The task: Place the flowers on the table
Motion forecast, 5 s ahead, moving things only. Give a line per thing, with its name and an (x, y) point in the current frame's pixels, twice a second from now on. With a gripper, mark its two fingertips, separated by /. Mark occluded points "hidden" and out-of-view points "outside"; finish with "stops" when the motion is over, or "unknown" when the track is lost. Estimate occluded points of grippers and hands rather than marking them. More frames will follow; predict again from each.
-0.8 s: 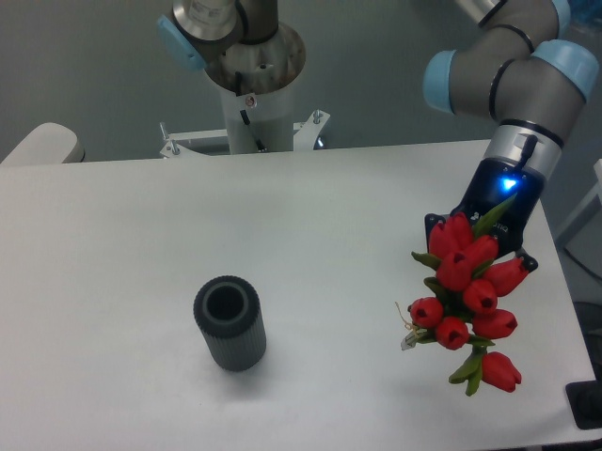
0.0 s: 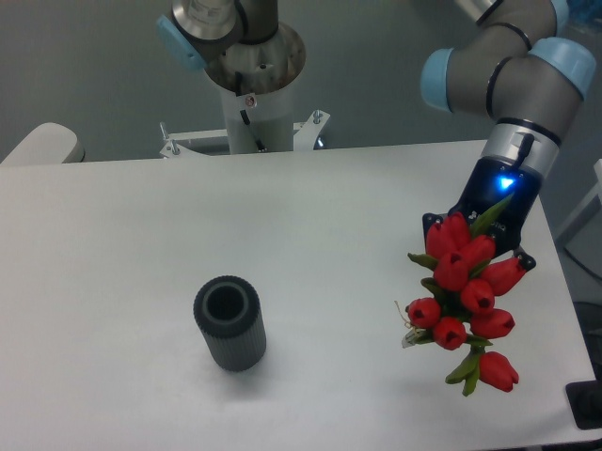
red tulip bouquet: (465, 301) (474, 303) (437, 320) (421, 318) (411, 310) (404, 312) (393, 316) (379, 318) (373, 314) stops
gripper: (451, 315)/(430, 305) (470, 313)/(448, 305) (453, 316)/(432, 309) (434, 309)/(417, 302) (440, 289)/(424, 283) (424, 292)/(409, 287) (413, 294)/(398, 290) (425, 298)/(378, 283) (455, 301)/(400, 290) (471, 305)/(413, 285) (505, 281)/(449, 249)

